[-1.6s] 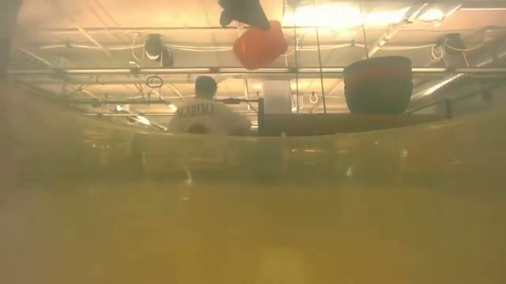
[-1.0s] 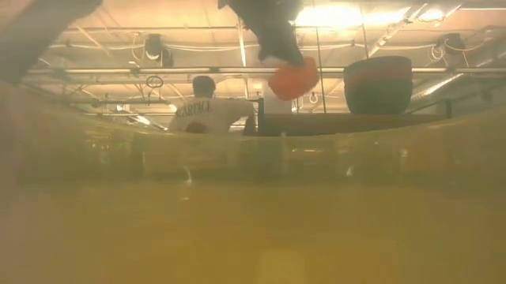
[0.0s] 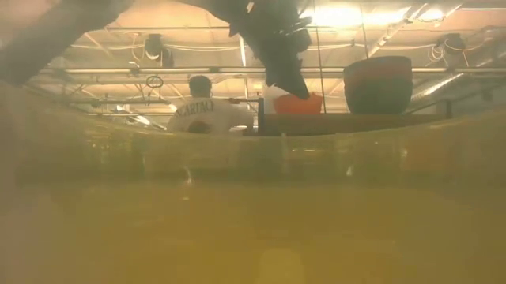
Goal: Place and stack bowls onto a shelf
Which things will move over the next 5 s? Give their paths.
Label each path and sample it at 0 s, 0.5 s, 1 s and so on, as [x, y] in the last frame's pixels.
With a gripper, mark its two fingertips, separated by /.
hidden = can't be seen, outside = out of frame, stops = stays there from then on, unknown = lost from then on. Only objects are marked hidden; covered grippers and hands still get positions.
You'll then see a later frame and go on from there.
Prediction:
translucent green bowl: hidden hidden hidden hidden hidden hidden hidden hidden hidden [492, 46] [443, 29]
robot's left gripper: [306, 95]/[307, 94] [302, 64]/[304, 62] [268, 10]/[270, 6] [214, 13]/[215, 10] [205, 16]/[205, 13] stops
robot's right gripper: outside outside outside outside outside outside outside outside outside outside [435, 34]/[435, 34]

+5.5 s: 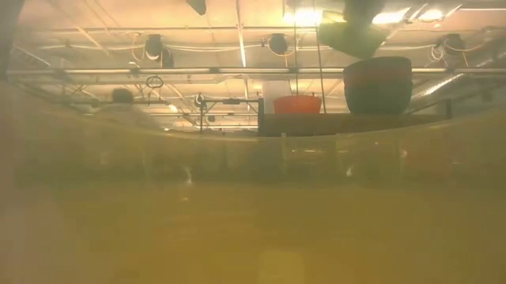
translucent green bowl: [353, 36] [313, 55] [297, 76] [299, 90] [301, 94] [303, 95] [303, 95] [305, 96] [306, 98] stops
robot's right gripper: [341, 46]/[341, 46] [299, 58]/[299, 58] [298, 83]/[298, 83] [297, 94]/[297, 94] [301, 96]/[301, 96] [302, 77]/[301, 78] [291, 64]/[291, 64] [289, 86]/[289, 86] [294, 74]/[294, 74] [332, 55]/[332, 55] [320, 90]/[320, 90]

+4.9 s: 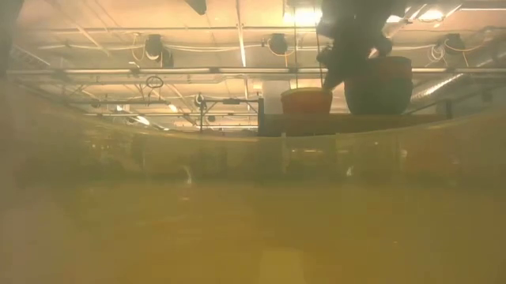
translucent yellow bowl: [261, 150] [261, 150] [261, 150] [261, 150] [261, 150] [261, 150] [260, 150] [262, 150] [273, 151] stops
robot's left gripper: [201, 16]/[203, 13] [201, 16]/[202, 13] [202, 7]/[202, 3] [181, 12]/[180, 4] [186, 33]/[185, 19] [183, 62]/[186, 39] [191, 115]/[196, 90] [199, 131]/[203, 110] [206, 95]/[209, 72] [178, 128]/[181, 109] [184, 142]/[187, 124]
robot's right gripper: [323, 86]/[323, 86] [314, 96]/[314, 96] [318, 75]/[318, 75] outside outside stops

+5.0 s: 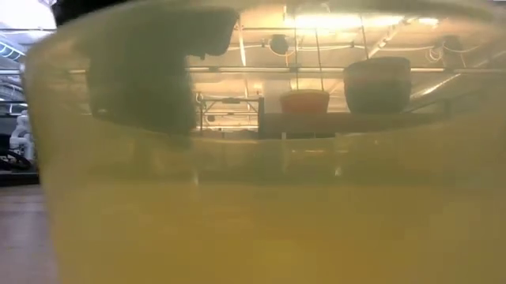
orange bowl: [305, 104] [305, 104] [305, 104] [305, 104] [305, 104] [305, 104] [305, 104] [305, 104] [300, 103] [293, 102] [289, 102]
translucent green bowl: [305, 101] [305, 101] [305, 101] [305, 101] [305, 101] [305, 101] [305, 101] [305, 101] [300, 100] [293, 99] [289, 98]
translucent yellow bowl: [273, 151] [270, 147] [263, 142] [296, 103] [280, 41] [268, 37] [263, 34] [288, 56] [292, 72] [290, 86] [289, 94]
robot's left gripper: [184, 142]/[187, 124] [202, 153]/[206, 135] [235, 152]/[236, 145] [243, 152]/[243, 152] [252, 73]/[252, 73] [248, 31]/[248, 31] [243, 40]/[243, 40] [274, 64]/[274, 64] [282, 79]/[282, 79] [275, 89]/[275, 89] [277, 84]/[280, 82]

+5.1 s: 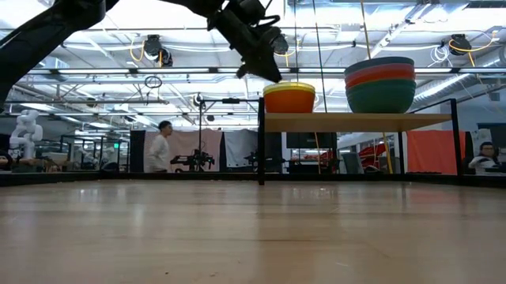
robot's left gripper: [278, 79]/[281, 77] [286, 69]/[288, 66] [275, 105]/[276, 104] [282, 101]/[284, 101] [228, 82]/[230, 79] [196, 48]/[201, 45] [164, 29]/[172, 26] outside outside outside outside

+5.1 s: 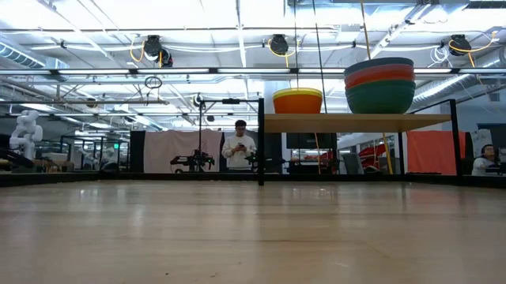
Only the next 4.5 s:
orange bowl: [298, 105] [298, 105] [298, 105] [298, 105] [298, 105] [298, 105] [298, 105] [298, 105] [294, 103] [289, 97]
translucent green bowl: [298, 102] [298, 102] [298, 102] [298, 102] [298, 102] [298, 102] [298, 102] [298, 102] [294, 100] [288, 95]
translucent yellow bowl: [298, 99] [298, 99] [298, 99] [298, 99] [298, 99] [298, 99] [298, 99] [298, 99] [294, 97] [285, 92]
translucent purple bowl: hidden hidden hidden [2, 52] [98, 45] [195, 37] [252, 42] [275, 64] [277, 80] [279, 88]
robot's left gripper: outside outside outside outside [159, 10]/[160, 10] [219, 20]/[219, 20] [268, 26]/[269, 26] [288, 54]/[288, 54] [288, 65]/[288, 64] [291, 77]/[293, 74]

